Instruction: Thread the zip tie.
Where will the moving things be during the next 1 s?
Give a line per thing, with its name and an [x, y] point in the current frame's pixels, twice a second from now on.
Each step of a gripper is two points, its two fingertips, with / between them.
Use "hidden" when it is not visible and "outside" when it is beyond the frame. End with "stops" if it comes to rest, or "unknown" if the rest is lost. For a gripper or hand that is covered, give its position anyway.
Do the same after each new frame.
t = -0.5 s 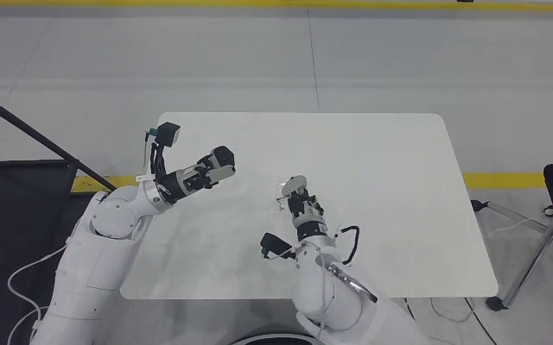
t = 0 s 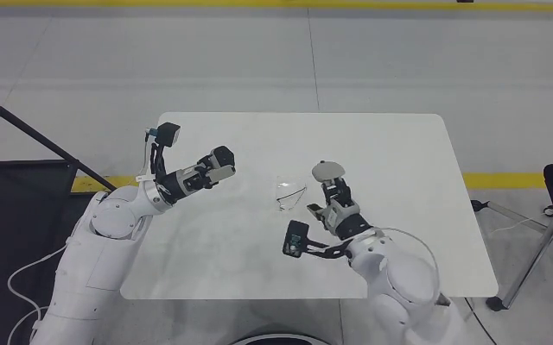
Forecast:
robot's right gripper: [309, 208]/[323, 161] [319, 206]/[358, 155] [328, 205]/[370, 154]

